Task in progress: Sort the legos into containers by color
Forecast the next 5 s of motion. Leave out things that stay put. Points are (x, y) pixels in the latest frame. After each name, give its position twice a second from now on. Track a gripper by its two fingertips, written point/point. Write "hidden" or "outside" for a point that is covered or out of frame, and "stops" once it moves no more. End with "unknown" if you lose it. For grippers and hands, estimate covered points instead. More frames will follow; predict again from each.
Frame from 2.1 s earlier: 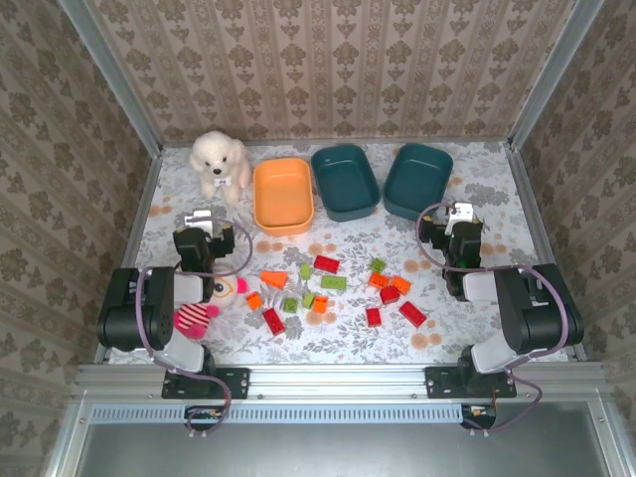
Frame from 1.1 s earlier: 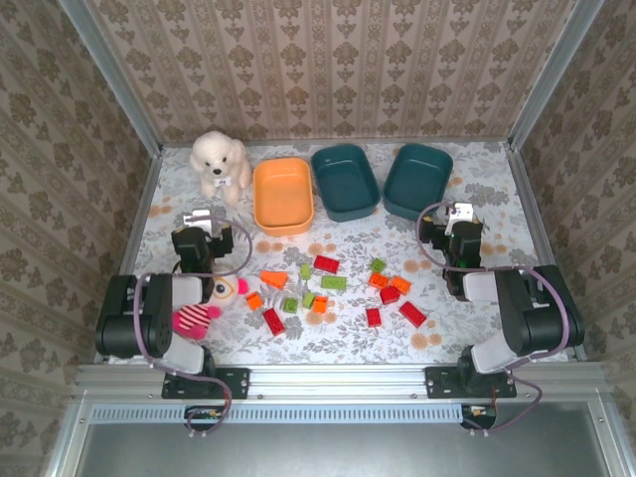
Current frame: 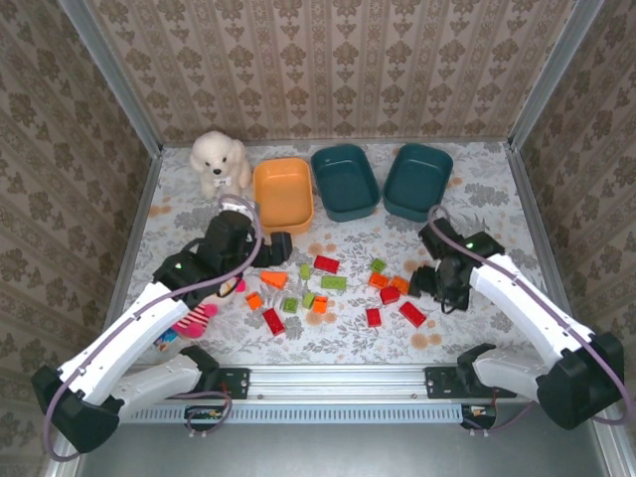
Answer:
long red lego brick: (412, 314) (412, 314) (414, 311) (415, 309) (415, 242) (413, 192) stops
sloped orange lego brick: (274, 279) (274, 279) (274, 279) (274, 279) (274, 279) (274, 279) (274, 279) (275, 279) (276, 279) (275, 276) (277, 240)
robot's left gripper: (247, 239)/(284, 238) (260, 257)/(296, 261) (255, 257)/(292, 259) (254, 261)/(290, 262) (265, 244)/(300, 241) (255, 215)/(286, 204) (255, 244)/(277, 230) (263, 279)/(277, 258) (270, 282)/(279, 265) (270, 285)/(275, 276) (272, 235)/(277, 229)
robot's right gripper: (417, 294)/(447, 303) (402, 321)/(434, 323) (408, 309)/(434, 312) (409, 305)/(422, 308) (413, 233)/(423, 237) (411, 178)/(419, 182) (402, 173)/(421, 181) (348, 206)/(371, 206) (351, 234)/(372, 233) (348, 238)/(369, 238) (351, 230)/(372, 230)

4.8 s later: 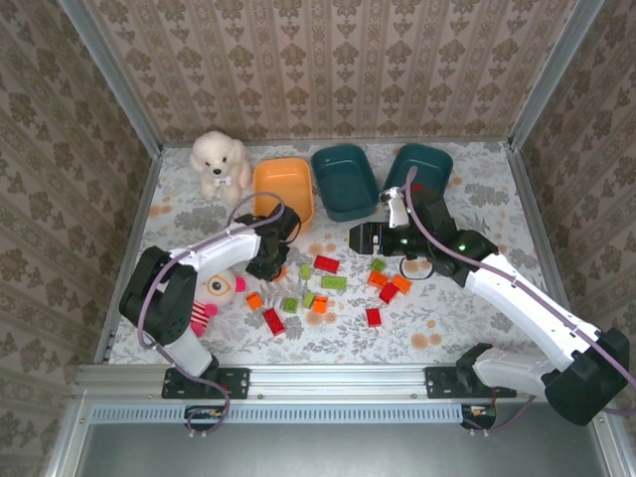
sloped orange lego brick: (274, 270) (282, 194) (292, 204) stops
square green lego brick: (378, 265) (378, 265) (378, 265) (378, 265) (378, 265) (371, 257) (345, 197) stops
robot's left gripper: (268, 274)/(272, 267) (274, 194)/(280, 189) (281, 205)/(294, 199) (269, 187)/(293, 178) (259, 238)/(287, 231) (252, 243)/(280, 235) (243, 256)/(270, 247) (247, 246)/(273, 234) (247, 242)/(272, 229) (247, 250)/(272, 237) (249, 278)/(272, 266)
robot's right gripper: (349, 237)/(370, 237) (354, 225)/(377, 226) (363, 231)/(388, 234) (374, 253)/(396, 261) (372, 261)/(391, 270) (371, 260)/(380, 265) (343, 191)/(352, 194) (338, 192)/(349, 196) (335, 179)/(354, 185) (336, 178)/(354, 180) (345, 249)/(359, 248)

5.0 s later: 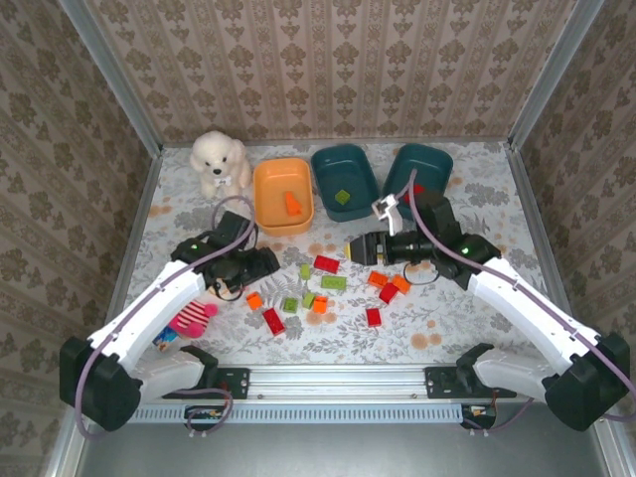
small orange lego brick: (254, 300) hidden hidden hidden hidden (276, 218) (276, 218) (276, 218) (276, 218) hidden hidden
small red lego brick: (389, 293) (389, 293) (389, 293) (389, 293) (389, 293) (389, 293) (389, 293) (390, 293) (395, 281) (400, 215) (402, 184)
robot's left gripper: (249, 279)/(272, 267) (243, 313)/(265, 301) (251, 305)/(263, 299) (262, 247)/(272, 243) (266, 206)/(275, 204) (267, 216)/(289, 210) (295, 214)/(323, 210) (298, 263)/(323, 259) (294, 260)/(319, 254) (276, 235)/(300, 217) (277, 224)/(301, 204)
robot's right gripper: (345, 251)/(359, 249) (336, 276)/(350, 274) (334, 274)/(348, 272) (338, 244)/(355, 244) (355, 219)/(376, 225) (371, 225)/(395, 237) (384, 268)/(405, 283) (384, 291)/(398, 301) (391, 278)/(399, 283) (401, 184)/(409, 188) (399, 183)/(408, 188)

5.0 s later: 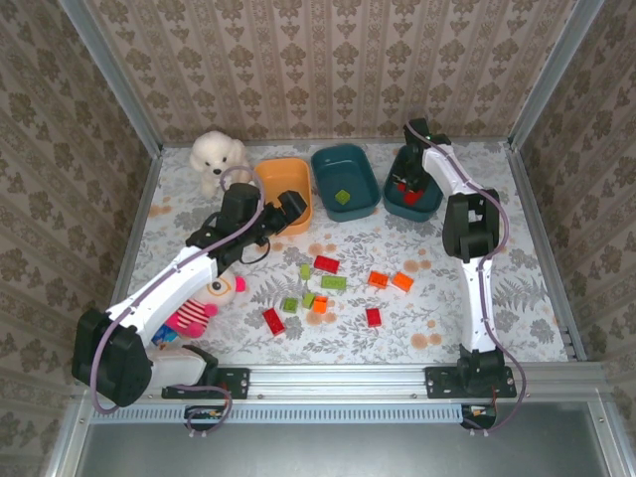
small green lego brick: (305, 271) (305, 271) (305, 271) hidden hidden hidden hidden (363, 202) stops
robot's left gripper: (277, 224)/(301, 204) (273, 249)/(297, 232) (292, 274)/(310, 269) (299, 275)/(310, 273) (304, 258)/(311, 257) (341, 187)/(347, 187) (354, 194)/(360, 193) (351, 203)/(367, 202) (331, 182)/(355, 178) (294, 235)/(318, 226) (279, 267)/(303, 255)
robot's right gripper: (399, 183)/(408, 188) (375, 178)/(394, 185) (348, 250)/(362, 252) (356, 266)/(369, 267) (357, 262)/(371, 264) (375, 204)/(401, 210) (385, 188)/(412, 198) (385, 190)/(413, 200) (389, 195)/(418, 200) (381, 223)/(408, 221) (398, 257)/(426, 266)

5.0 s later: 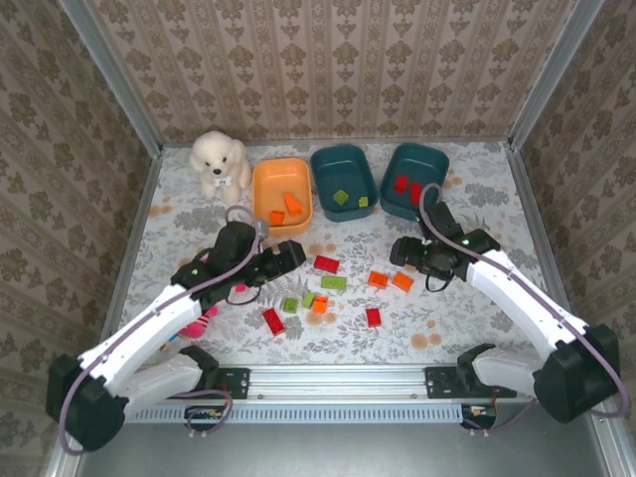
orange lego brick: (402, 281) (402, 281) (402, 261) (401, 226) hidden hidden hidden hidden hidden (273, 202) (273, 202)
robot's left gripper: (279, 267)/(303, 255) (274, 273)/(296, 261) (275, 270)/(296, 258) (275, 258)/(295, 246) (267, 237)/(286, 222) (265, 233)/(283, 217) (245, 242)/(265, 223) (232, 250)/(252, 231) (226, 259)/(245, 239) (226, 259)/(245, 239) (235, 268)/(260, 254)
robot's right gripper: (397, 257)/(426, 266) (390, 266)/(417, 281) (392, 278)/(413, 291) (395, 245)/(409, 252) (400, 167)/(413, 174) (409, 163)/(421, 170) (310, 178)/(324, 180) (271, 195)/(284, 198) (263, 203)/(277, 207) (261, 198)/(281, 203) (293, 189)/(313, 187)

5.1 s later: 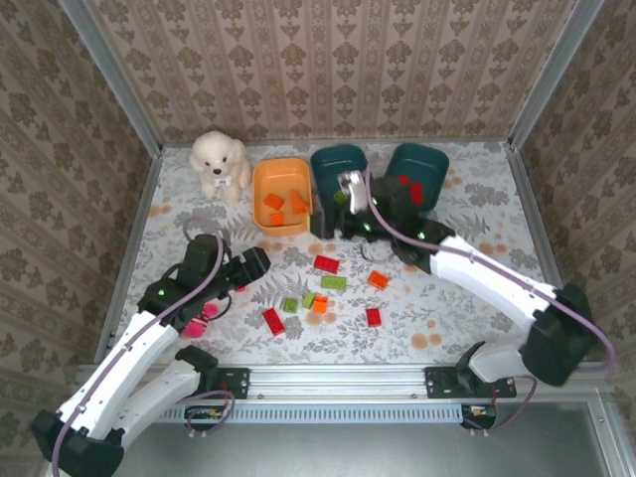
robot's left gripper: (238, 272)/(263, 259) (265, 285)/(291, 282) (311, 271)/(338, 282) (321, 275)/(340, 294) (328, 279)/(343, 298) (330, 286)/(336, 294) (329, 261)/(337, 266) (342, 188)/(350, 190) (343, 183)/(352, 183) (343, 181)/(359, 179) (283, 211)/(303, 206)
robot's right gripper: (307, 219)/(327, 215) (354, 289)/(370, 275) (358, 294)/(376, 281) (365, 292)/(383, 281) (368, 293)/(387, 284) (368, 292)/(388, 283) (373, 261)/(400, 255) (372, 190)/(403, 195) (375, 181)/(405, 190) (373, 189)/(402, 196) (315, 256)/(342, 243)

